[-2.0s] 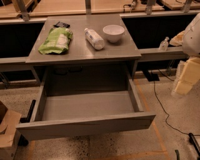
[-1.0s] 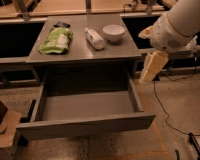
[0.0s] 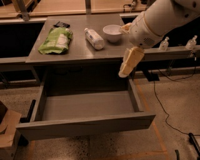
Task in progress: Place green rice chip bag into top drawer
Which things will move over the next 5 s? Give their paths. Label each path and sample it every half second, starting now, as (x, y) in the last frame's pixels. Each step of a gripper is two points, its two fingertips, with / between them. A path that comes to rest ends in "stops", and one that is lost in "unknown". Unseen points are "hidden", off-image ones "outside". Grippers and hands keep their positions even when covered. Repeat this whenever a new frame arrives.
green rice chip bag: (56, 41) (56, 41) (56, 41) (56, 41) (56, 41) (56, 41) (56, 41) (56, 41) (54, 41) (51, 42) (50, 42)
robot gripper: (122, 75)/(120, 30) (101, 69)/(101, 28) (79, 62)/(83, 27) (64, 57)/(70, 26) (62, 56)/(68, 26) (59, 55)/(67, 26) (55, 55)/(64, 28) (54, 56)/(63, 31) (53, 57)/(61, 34) (52, 56)/(60, 38) (52, 55)/(58, 41)

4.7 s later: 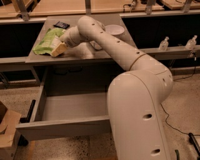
robot gripper: (52, 55)/(59, 39) (52, 54)/(57, 42) (52, 54)/(56, 43) (52, 53)/(56, 43) (52, 53)/(56, 43) (52, 52)/(56, 42) (52, 52)/(59, 39) (53, 52)/(61, 38) (57, 52)/(65, 40) (60, 52)/(68, 40) (60, 51)/(67, 40)

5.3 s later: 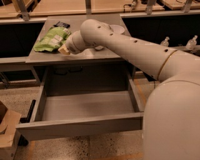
green rice chip bag: (52, 39) (52, 39) (52, 39) (52, 39) (51, 39) (50, 39) (47, 39) (50, 38) (56, 38) (60, 34) (59, 38)
robot gripper: (59, 51)/(66, 41) (57, 48)/(66, 36) (53, 52)/(64, 31) (51, 54)/(63, 30) (49, 54)/(62, 31) (46, 52)/(60, 32) (47, 49)/(57, 35) (49, 46)/(55, 38) (55, 41)/(58, 37) (60, 35)/(62, 32) (59, 38)/(62, 34)

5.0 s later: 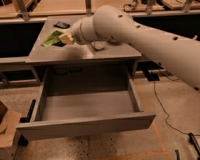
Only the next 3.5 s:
green rice chip bag: (59, 38) (59, 41) (62, 51) (67, 67) (72, 83) (77, 91) (80, 92) (86, 101)
robot gripper: (59, 38)/(62, 34) (59, 40)/(62, 37) (62, 52)/(65, 48) (67, 69)/(70, 65) (73, 84)/(75, 81) (78, 92)/(80, 90) (82, 94)/(84, 92) (79, 102)/(85, 98)

